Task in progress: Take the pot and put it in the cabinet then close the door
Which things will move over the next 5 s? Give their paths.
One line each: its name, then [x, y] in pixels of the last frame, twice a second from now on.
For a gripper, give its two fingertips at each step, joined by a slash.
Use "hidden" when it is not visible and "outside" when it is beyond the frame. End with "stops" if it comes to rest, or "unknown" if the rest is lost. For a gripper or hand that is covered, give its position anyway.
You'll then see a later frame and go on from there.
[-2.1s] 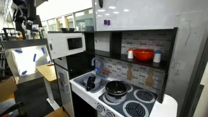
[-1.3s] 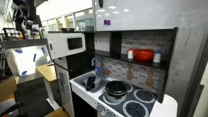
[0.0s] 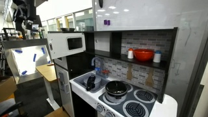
black robot gripper: [20, 32]/[29, 29] [20, 32]/[29, 29] [20, 32]/[29, 29] [20, 32]/[29, 29] [23, 29]/[32, 28] [31, 26]/[42, 26] [43, 37]/[60, 36] [52, 51]/[73, 49] [57, 58]/[79, 55] [57, 58]/[79, 56] [60, 64]/[81, 62]

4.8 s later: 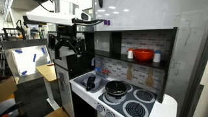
black robot gripper: [57, 59]/[79, 57] [64, 72]/[84, 70] [68, 78]/[86, 76] [72, 81]/[89, 81] [75, 86]/[92, 86] [77, 88]/[93, 88] [80, 90]/[93, 89] [84, 90]/[91, 89] [85, 89]/[90, 88] [84, 87]/[89, 87] [83, 85]/[88, 85]

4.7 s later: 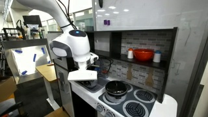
gray pot with black handle: [90, 81] [90, 79] [89, 77] [87, 73] [87, 71] [88, 64] [82, 54] [78, 48] [78, 47] [82, 45] [86, 44]
black robot gripper: [83, 86]/[89, 86] [82, 85]/[88, 85] [81, 82]/[86, 83] [77, 78]/[82, 78] [75, 76]/[81, 76] [76, 69]/[82, 68] [69, 57]/[76, 56] [64, 50]/[72, 49] [65, 48]/[73, 48] [72, 45]/[79, 45] [78, 45]/[84, 44]

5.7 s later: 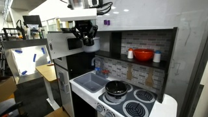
gray pot with black handle: [91, 45] [93, 45] [95, 45] [97, 46] stops
black robot gripper: [85, 45]/[91, 44] [89, 45]/[95, 44] [93, 45]/[98, 45] [95, 46]/[100, 46] [94, 46]/[102, 45] [91, 45]/[104, 45] [88, 45]/[106, 44] [84, 47]/[103, 45] [66, 52]/[87, 50] [52, 52]/[72, 56] [47, 52]/[67, 58]

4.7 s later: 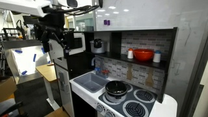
black robot gripper: [47, 52]/[67, 58] [47, 51]/[66, 57] [45, 43]/[63, 46] [38, 33]/[56, 34] [32, 24]/[51, 25] [27, 23]/[47, 22] [24, 26]/[44, 24] [24, 29]/[44, 27] [24, 32]/[43, 29] [25, 35]/[44, 31] [28, 38]/[49, 33]

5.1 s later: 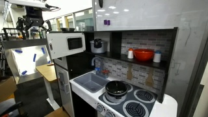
white cabinet door with window: [67, 45] [67, 45] [68, 45] [70, 45] [74, 46] [80, 46] [85, 46] [89, 45] [92, 45] [93, 45] [94, 44]
black robot gripper: [28, 38]/[49, 33] [35, 40]/[55, 34] [40, 41]/[60, 35] [45, 42]/[64, 35] [52, 43]/[70, 36] [59, 45]/[77, 38] [63, 47]/[82, 39] [69, 46]/[87, 39] [74, 46]/[91, 40] [77, 47]/[92, 43] [80, 45]/[94, 41]

